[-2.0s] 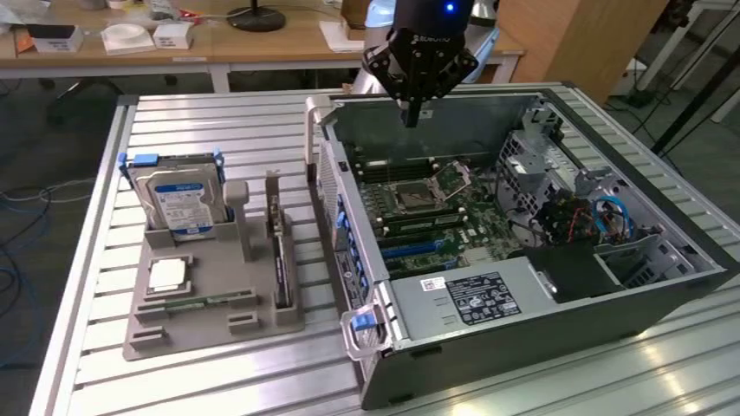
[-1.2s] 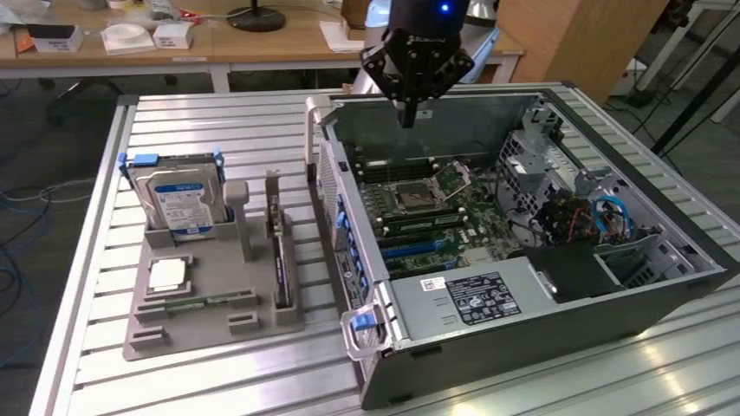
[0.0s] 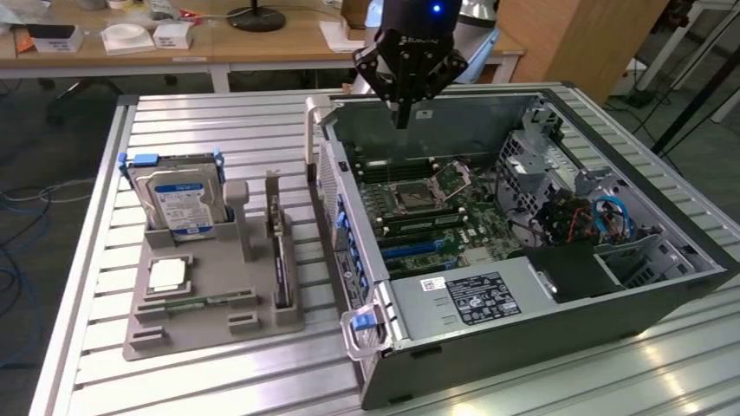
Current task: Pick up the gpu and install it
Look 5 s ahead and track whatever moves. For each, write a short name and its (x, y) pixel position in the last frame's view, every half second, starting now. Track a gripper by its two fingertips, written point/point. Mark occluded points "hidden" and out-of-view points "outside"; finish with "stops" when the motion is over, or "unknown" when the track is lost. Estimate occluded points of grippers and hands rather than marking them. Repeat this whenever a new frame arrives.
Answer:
gripper: (397, 125)/(397, 125) (397, 126)/(397, 126) (397, 126)/(397, 126) (394, 130)/(394, 130) (387, 131)/(386, 131) (379, 132)/(378, 132) (371, 133)/(371, 133) (364, 134)/(363, 134) (356, 135)/(356, 135) (348, 136)/(347, 136) (340, 137)/(339, 137)

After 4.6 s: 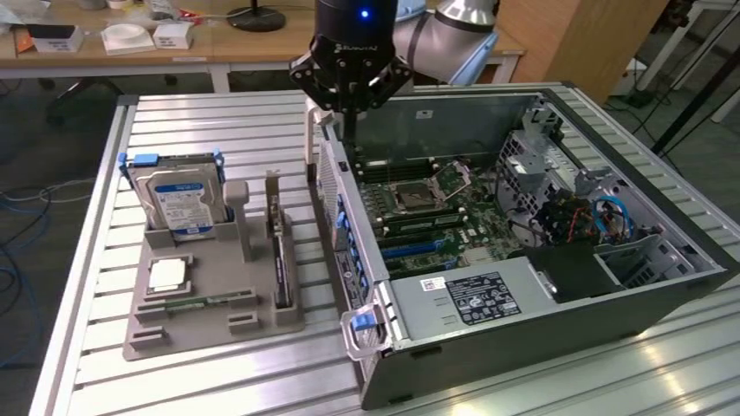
gripper: (346, 136)/(346, 136) (338, 137)/(338, 137) (331, 138)/(330, 138) (324, 139)/(323, 139) (316, 140)/(315, 140) (308, 141)/(307, 141) (299, 142)/(298, 142) (288, 143)/(288, 143) (276, 145)/(276, 145) stops

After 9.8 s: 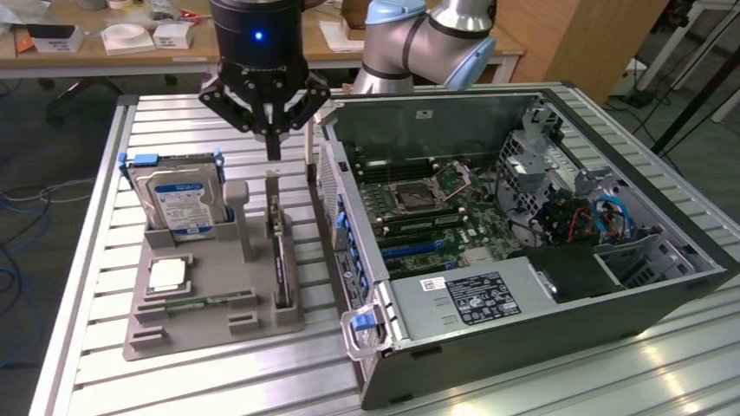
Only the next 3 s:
gripper: (274, 157)/(274, 157) (274, 158)/(274, 158) (274, 158)/(274, 158) (274, 158)/(273, 158) (274, 163)/(274, 163) (275, 168)/(274, 168) (275, 173)/(275, 173)

